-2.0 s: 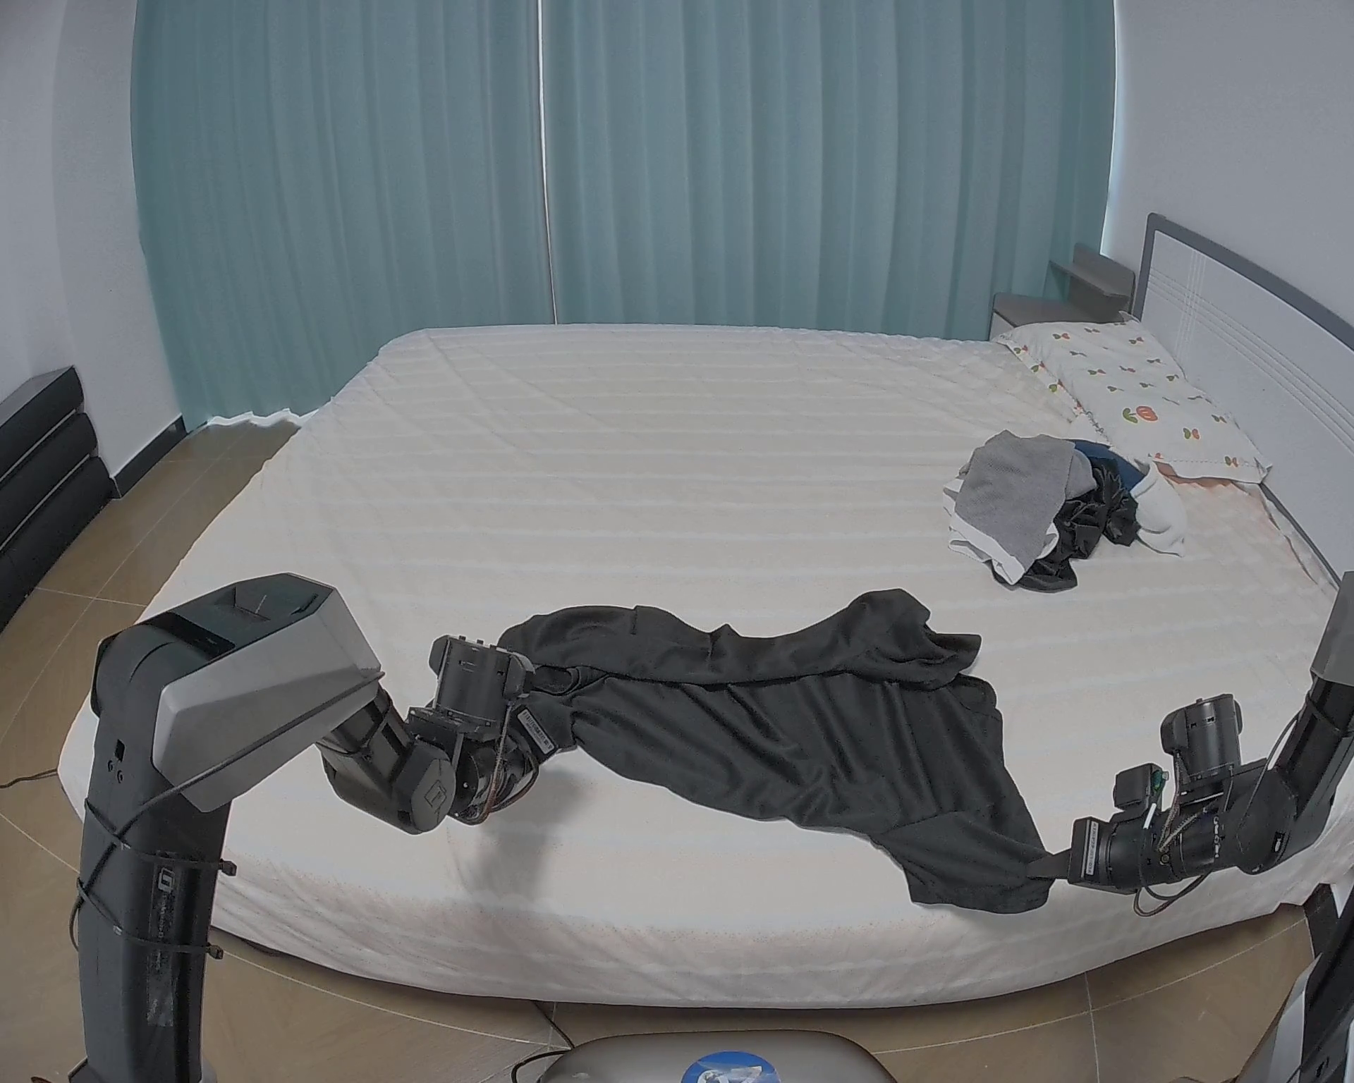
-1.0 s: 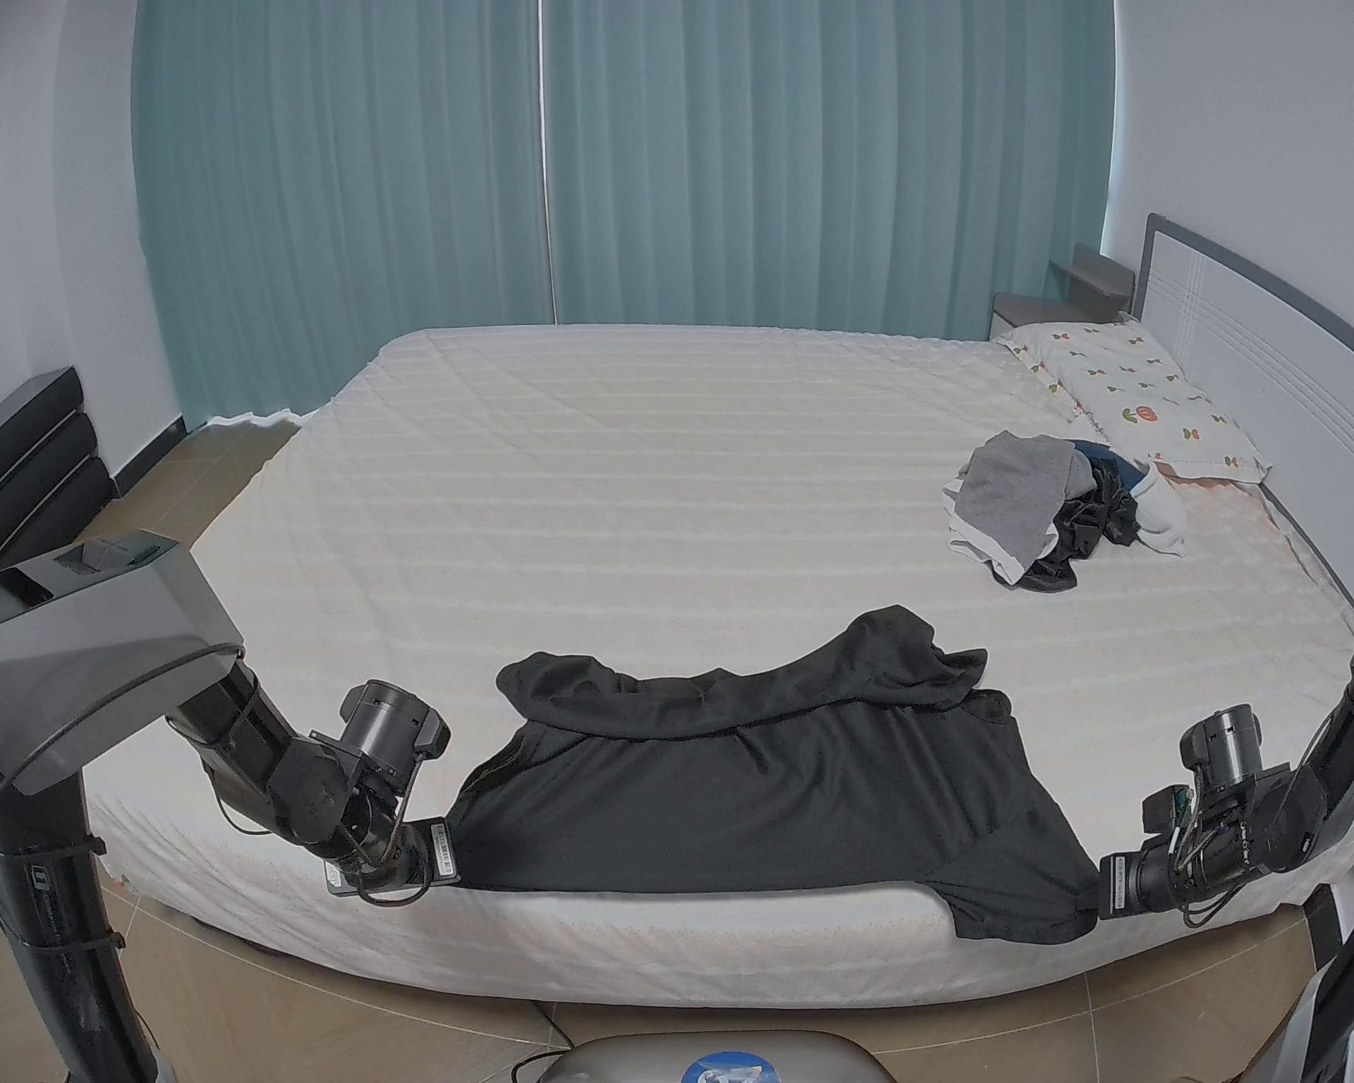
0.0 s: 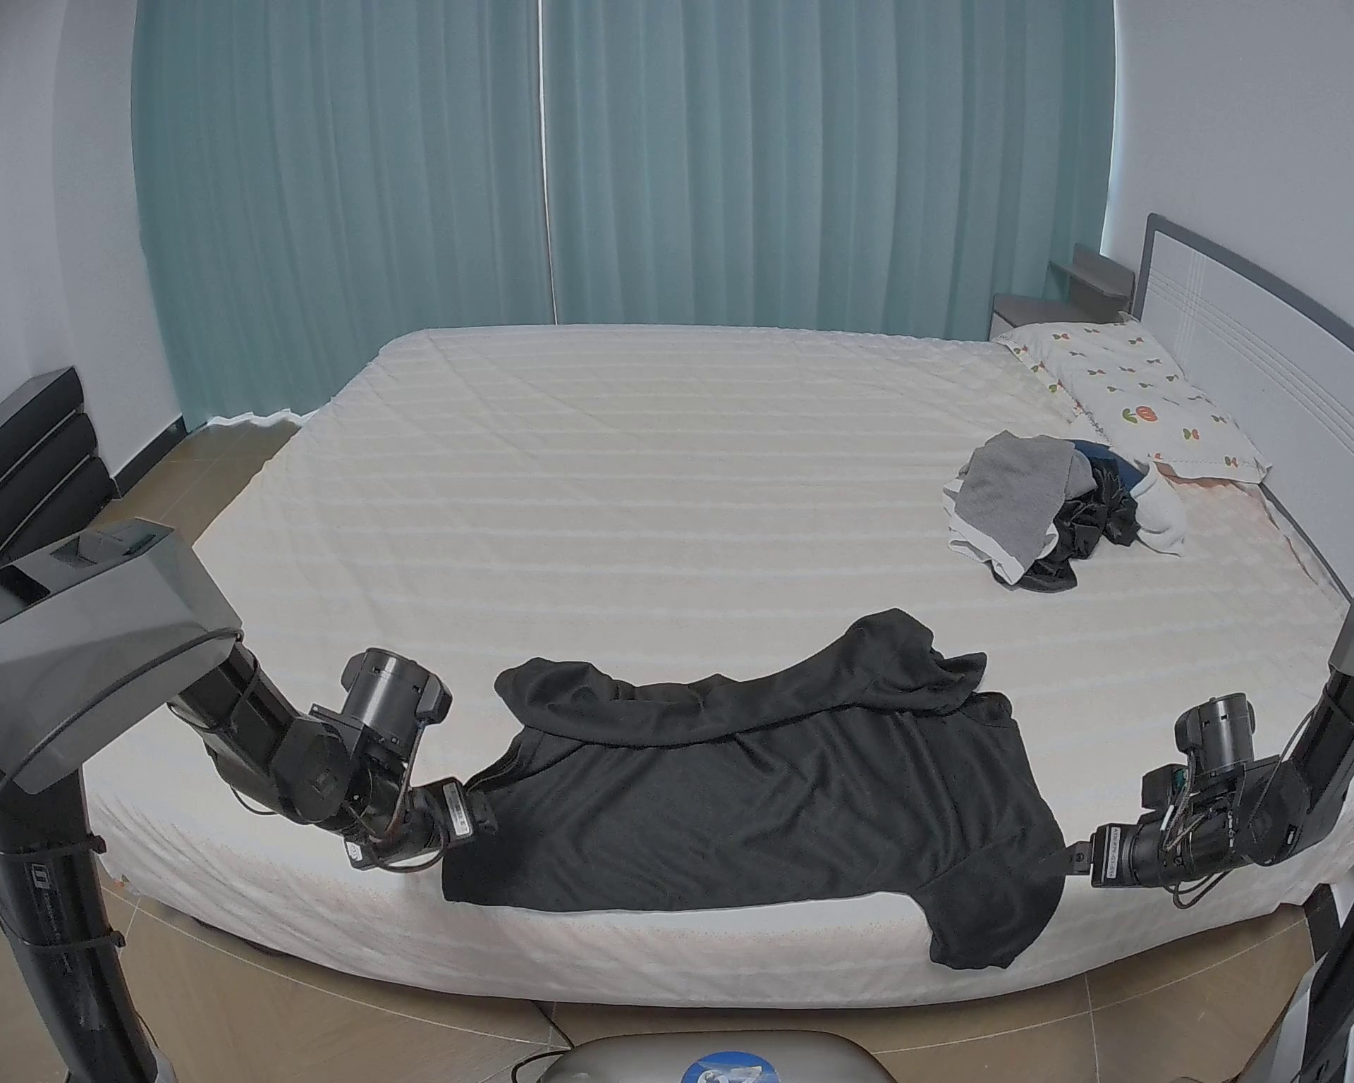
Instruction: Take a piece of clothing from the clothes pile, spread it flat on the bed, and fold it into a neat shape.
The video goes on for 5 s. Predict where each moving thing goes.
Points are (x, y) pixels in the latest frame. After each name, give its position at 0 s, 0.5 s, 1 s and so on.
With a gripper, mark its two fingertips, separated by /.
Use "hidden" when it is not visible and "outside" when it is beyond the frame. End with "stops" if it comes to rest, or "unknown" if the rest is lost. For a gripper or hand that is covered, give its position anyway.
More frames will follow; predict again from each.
black T-shirt: (774, 795) (775, 813) (779, 861) (781, 869) (781, 869) (780, 867) (779, 866) (779, 865) (778, 862) (777, 858) (759, 830)
robot's left gripper: (397, 852)/(491, 826) (430, 804)/(513, 754) (446, 789)/(520, 730) (461, 759)/(529, 701) (501, 741)/(506, 737) (497, 724)/(501, 720) (488, 722)/(492, 718) (478, 719)/(481, 716) (477, 720)/(480, 716) (476, 723)/(480, 719) (460, 674)/(465, 671)
robot's right gripper: (1045, 862)/(1117, 865) (1044, 820)/(1114, 834) (1036, 828)/(1107, 840) (1033, 830)/(1104, 842) (1012, 782)/(1079, 812) (948, 732)/(1011, 760) (957, 722)/(961, 724) (929, 658)/(996, 692) (927, 708)/(992, 746) (971, 697)/(975, 700) (984, 619)/(987, 621)

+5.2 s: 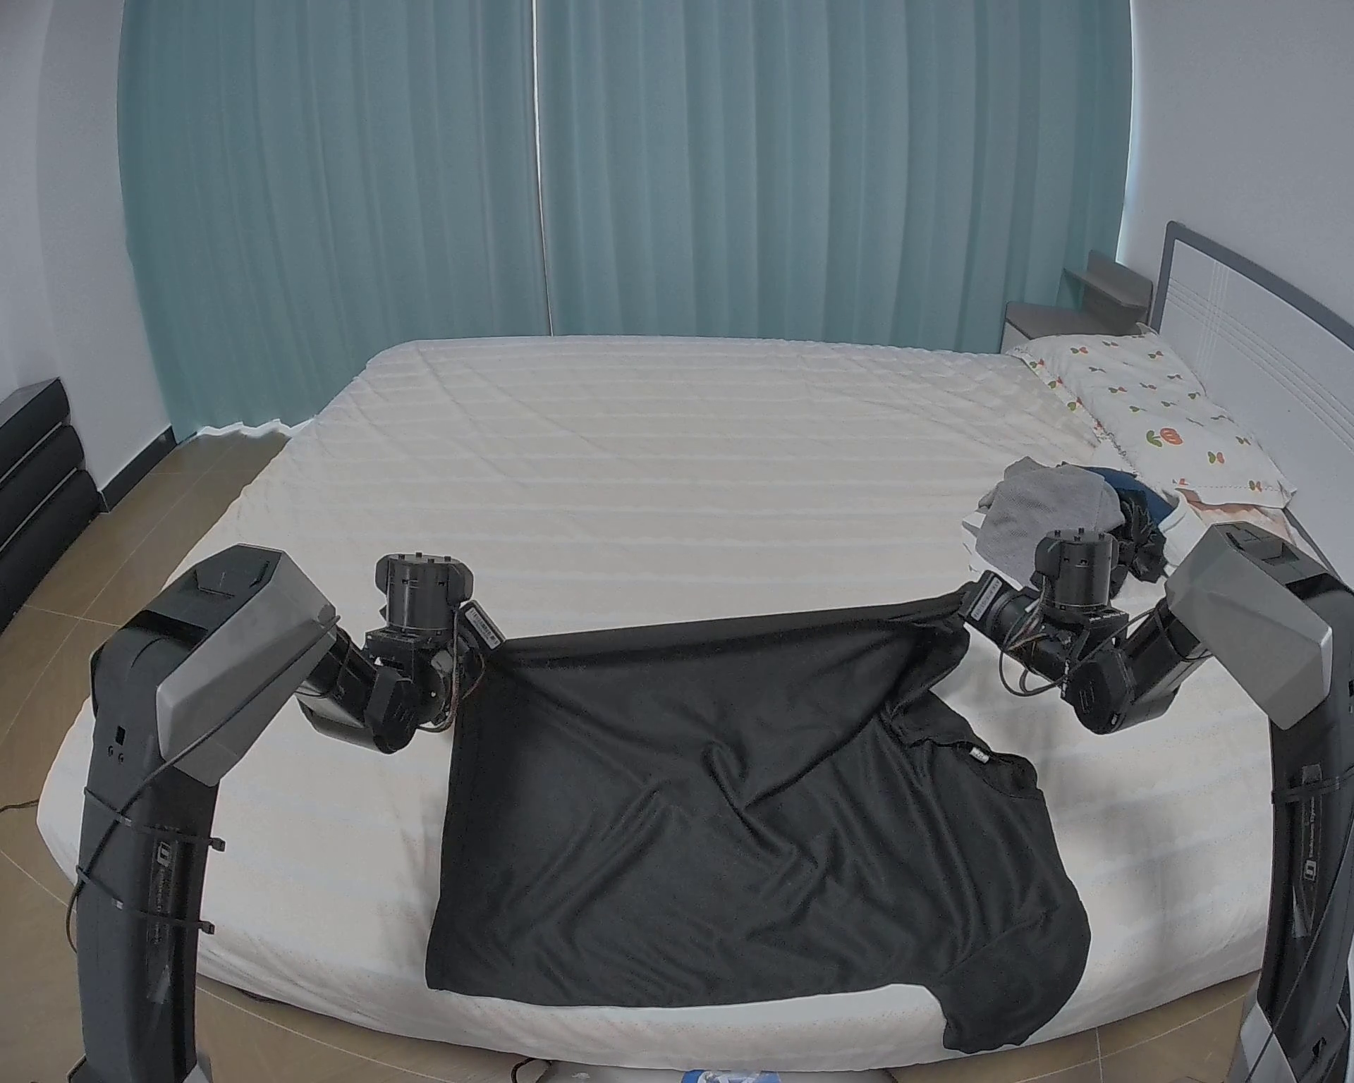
black T-shirt: (751, 816) (749, 787) (749, 796) (753, 816) (752, 816) (751, 816) (752, 814) (755, 810) stops
robot's left gripper: (459, 638)/(463, 634) (460, 624)/(464, 621) (463, 626)/(467, 623) (435, 670)/(495, 628) (396, 691)/(457, 640) (425, 742)/(478, 676) (434, 735)/(486, 668) (438, 743)/(492, 677) (441, 750)/(497, 686) stops
robot's right gripper: (976, 592)/(979, 595) (979, 525)/(982, 528) (984, 544)/(994, 550) (939, 588)/(998, 621) (909, 609)/(975, 631) (856, 641)/(933, 643) (908, 632)/(912, 633) (963, 606)/(966, 607) (980, 616)/(990, 620) (963, 627)/(1019, 658) (1005, 644)/(1008, 647)

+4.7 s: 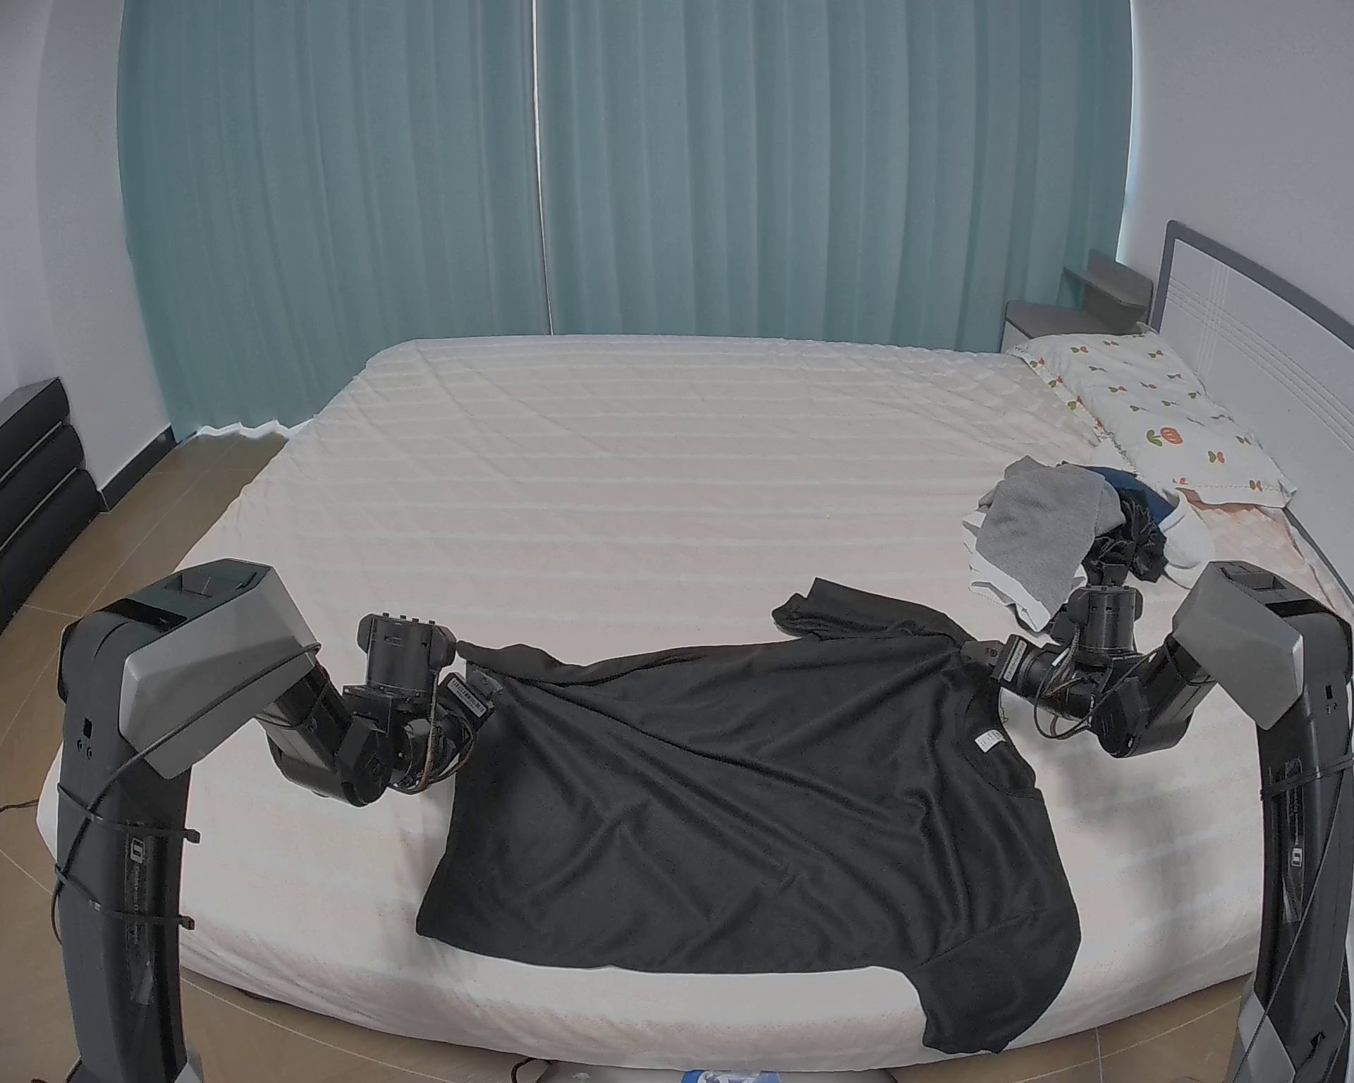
black T-shirt: (757, 806) (764, 802) (763, 803) (762, 804) (763, 791) (764, 775) (766, 759) (763, 760) (763, 766) (765, 774) (763, 779)
robot's left gripper: (441, 753)/(497, 689) (441, 753)/(497, 689) (439, 753)/(494, 688) (424, 746)/(485, 680) (410, 833)/(478, 773) (421, 866)/(495, 816) (457, 853)/(464, 849) (433, 866)/(438, 864) (417, 880)/(421, 878) (396, 885)/(401, 883) (385, 893)/(408, 885)
robot's right gripper: (970, 642)/(1019, 671) (1018, 638)/(1022, 640) (997, 637)/(1049, 671) (1037, 708)/(1088, 756) (1041, 738)/(1076, 796) (1047, 793)/(1082, 847) (1040, 822)/(1081, 867) (1031, 846)/(1071, 881) (1067, 885)/(1070, 887) (1077, 914)/(1080, 915) (1071, 909)/(1074, 910)

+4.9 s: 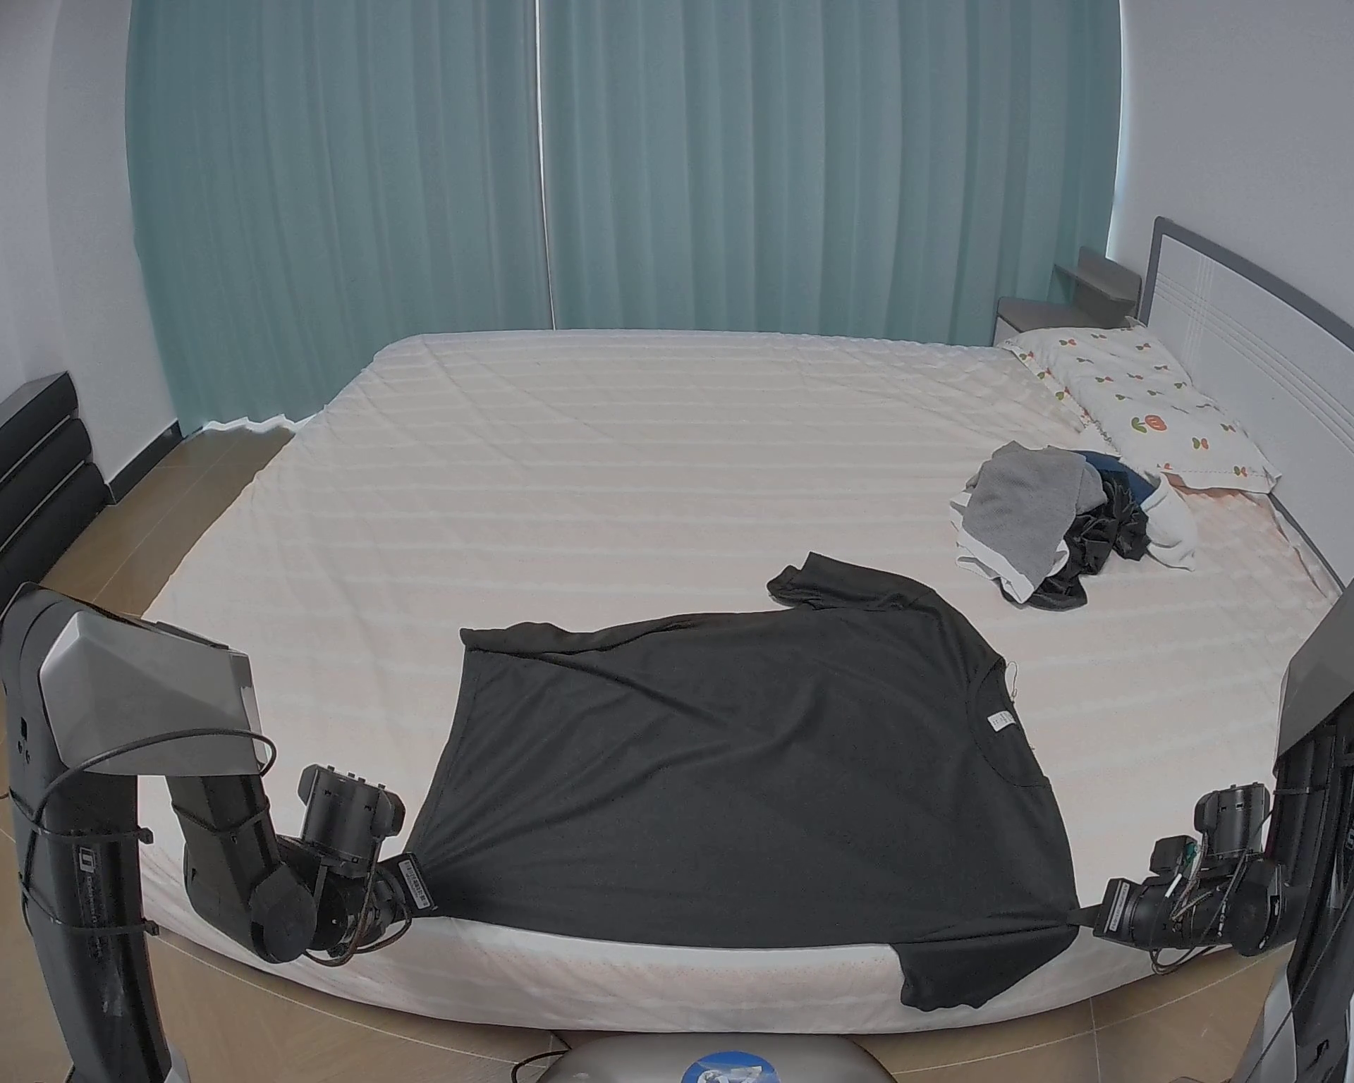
black T-shirt: (764, 778) (758, 780) (755, 781) (755, 781) (755, 800) (755, 831) stops
robot's left gripper: (391, 890)/(398, 888) (358, 900)/(441, 869) (347, 851)/(429, 812) (359, 824)/(433, 772) (380, 817)/(446, 757) (381, 821)/(446, 762) (395, 728)/(458, 668) (425, 669)/(485, 615) (451, 685)/(511, 632) (468, 688)/(528, 631) (494, 694)/(557, 638)
robot's right gripper: (1075, 914)/(1078, 915) (1042, 875)/(1090, 904) (1059, 820)/(1088, 867) (1067, 804)/(1097, 854) (1063, 796)/(1092, 848) (1062, 799)/(1091, 851) (1059, 798)/(1088, 851) (1052, 795)/(1080, 847) (1044, 804)/(1074, 855) (1034, 812)/(1069, 861) (1032, 814)/(1067, 863)

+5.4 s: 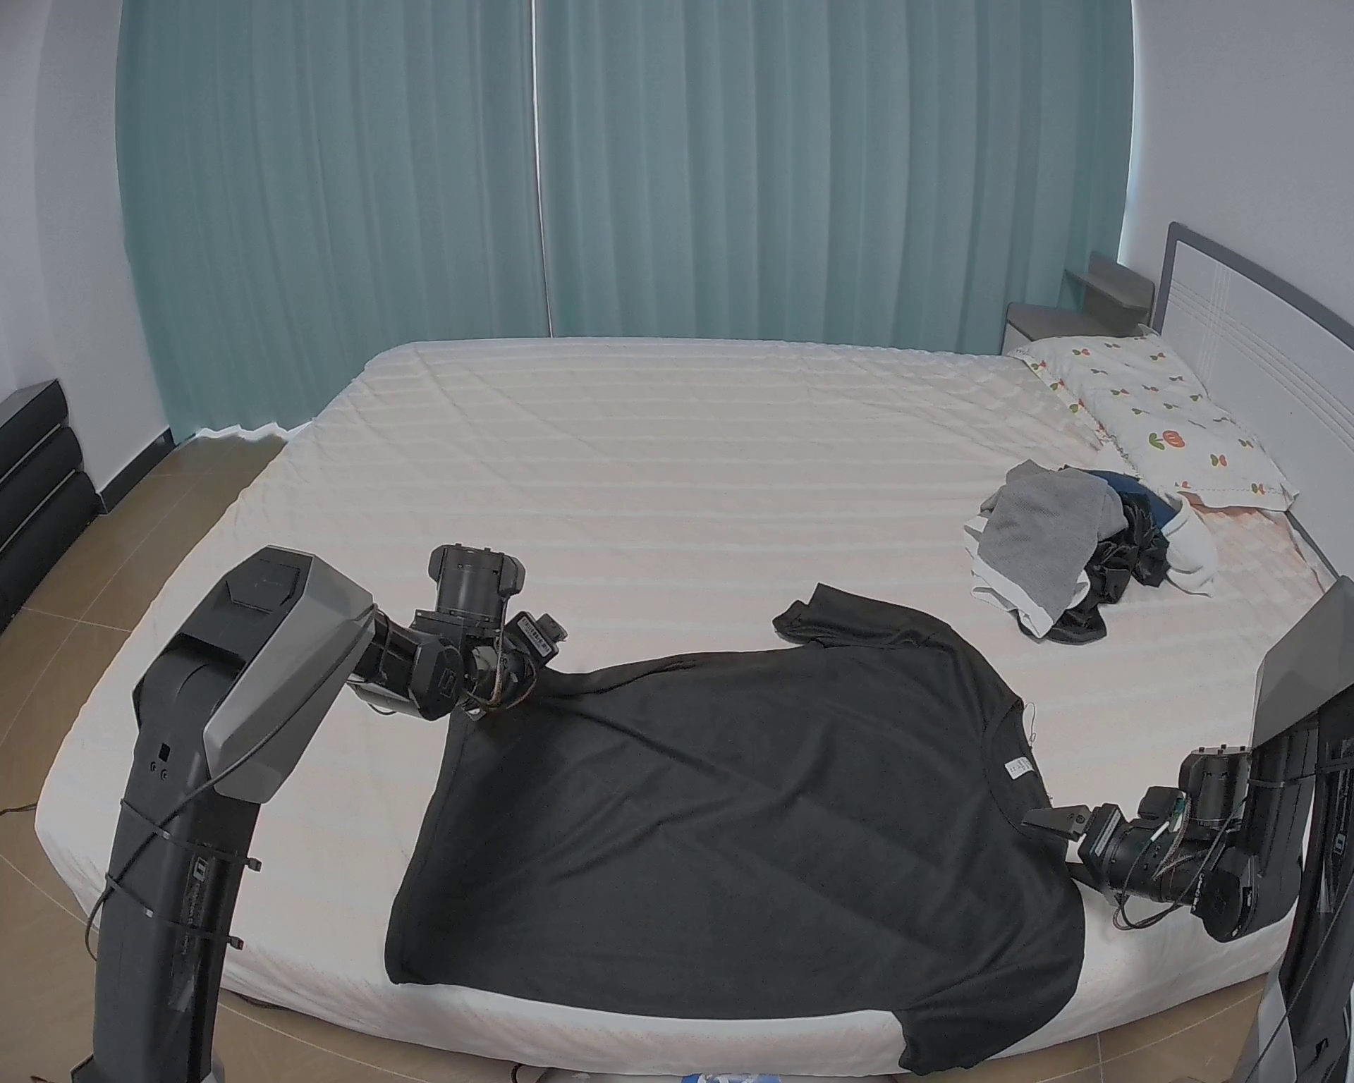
robot's left gripper: (500, 690)/(562, 635) (449, 614)/(488, 547) (433, 653)/(479, 593) (432, 683)/(486, 628) (444, 685)/(505, 638) (476, 664)/(483, 659) (458, 643)/(461, 640) (452, 671)/(501, 612) (435, 685)/(481, 621) (462, 699)/(513, 638) (475, 692)/(517, 647)

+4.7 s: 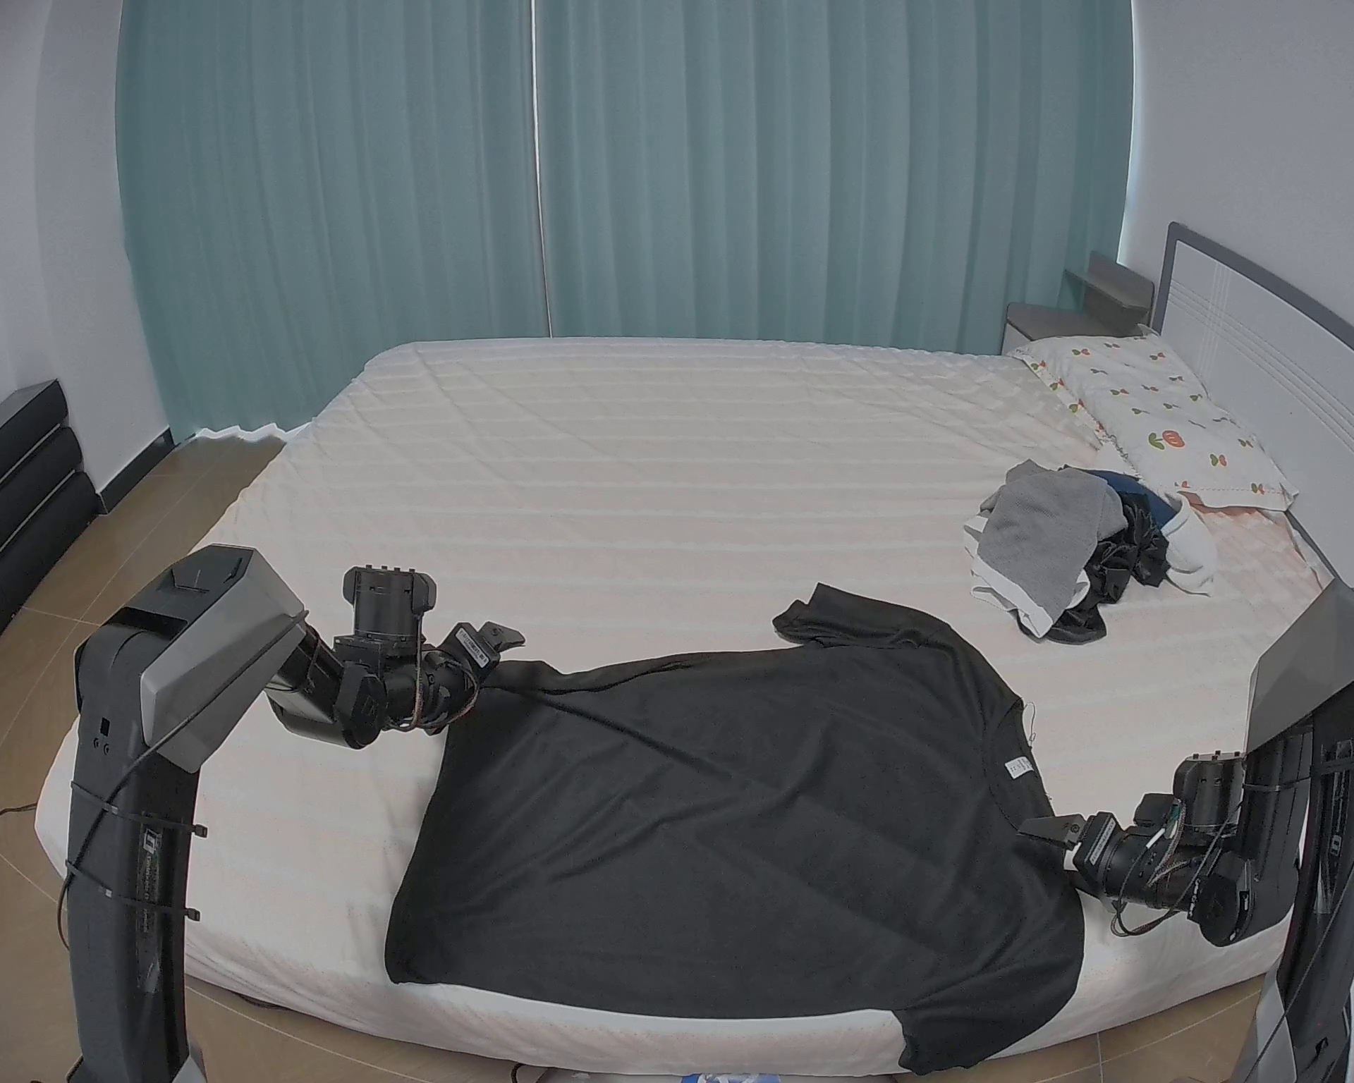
robot's left gripper: (466, 699)/(518, 639) (483, 666)/(489, 659) (470, 656)/(474, 651) (452, 675)/(500, 615) (479, 707)/(534, 650) (471, 684)/(524, 628) (481, 674)/(502, 652) (476, 633)/(479, 630) (466, 622)/(469, 619) (437, 650)/(482, 595) (445, 674)/(498, 621)

